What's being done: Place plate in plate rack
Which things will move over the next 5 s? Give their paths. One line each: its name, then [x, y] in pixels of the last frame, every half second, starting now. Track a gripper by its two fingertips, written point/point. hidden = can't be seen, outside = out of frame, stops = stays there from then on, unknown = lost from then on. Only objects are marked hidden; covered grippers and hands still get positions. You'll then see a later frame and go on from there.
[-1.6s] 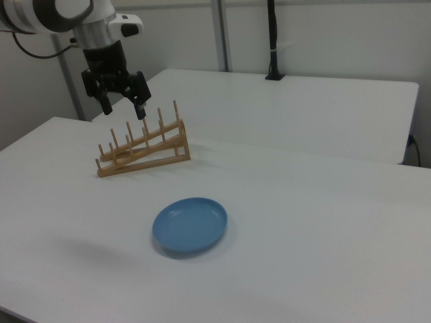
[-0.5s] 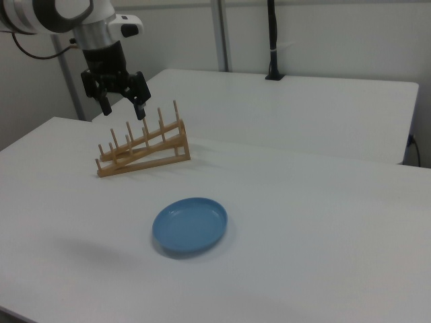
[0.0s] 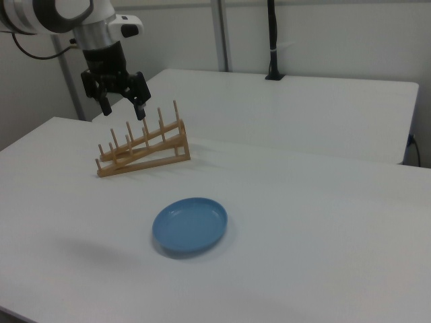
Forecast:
blue plate: [190, 225] [190, 225] [190, 225] [190, 225] [190, 225] [190, 225] [190, 225] [193, 221] [199, 211] [206, 201] [200, 176]
gripper: [142, 118]/[111, 114] [142, 119]/[111, 115] [142, 119]/[111, 116] [154, 126]/[117, 126] [198, 165]/[160, 165] [226, 205]/[195, 201] [231, 235]/[205, 226] [234, 249]/[211, 238] [232, 250]/[222, 245] [233, 234]/[233, 234] [230, 161]/[230, 161]

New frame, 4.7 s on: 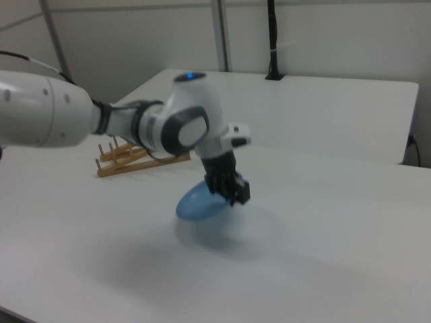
blue plate: [209, 196] [193, 159] [176, 121] [162, 88] [164, 82] [166, 79] [170, 80] [170, 86] [168, 94] [168, 99] [170, 104]
gripper: [237, 206]/[237, 206] [218, 124]/[218, 124] [196, 78]/[196, 78] [183, 72]/[183, 72] [178, 72]/[178, 72] [186, 56]/[186, 56] [184, 50]/[184, 50] [176, 61]/[176, 61] [176, 69]/[176, 69] [176, 67]/[171, 73] [172, 54]/[161, 65]

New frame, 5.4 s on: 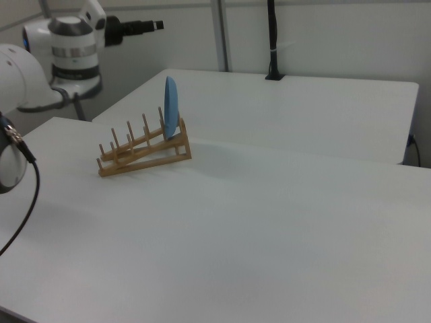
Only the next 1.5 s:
gripper: [162, 25]/[146, 26] [152, 36]/[137, 25] [110, 86]/[99, 74] [101, 115]/[86, 104]

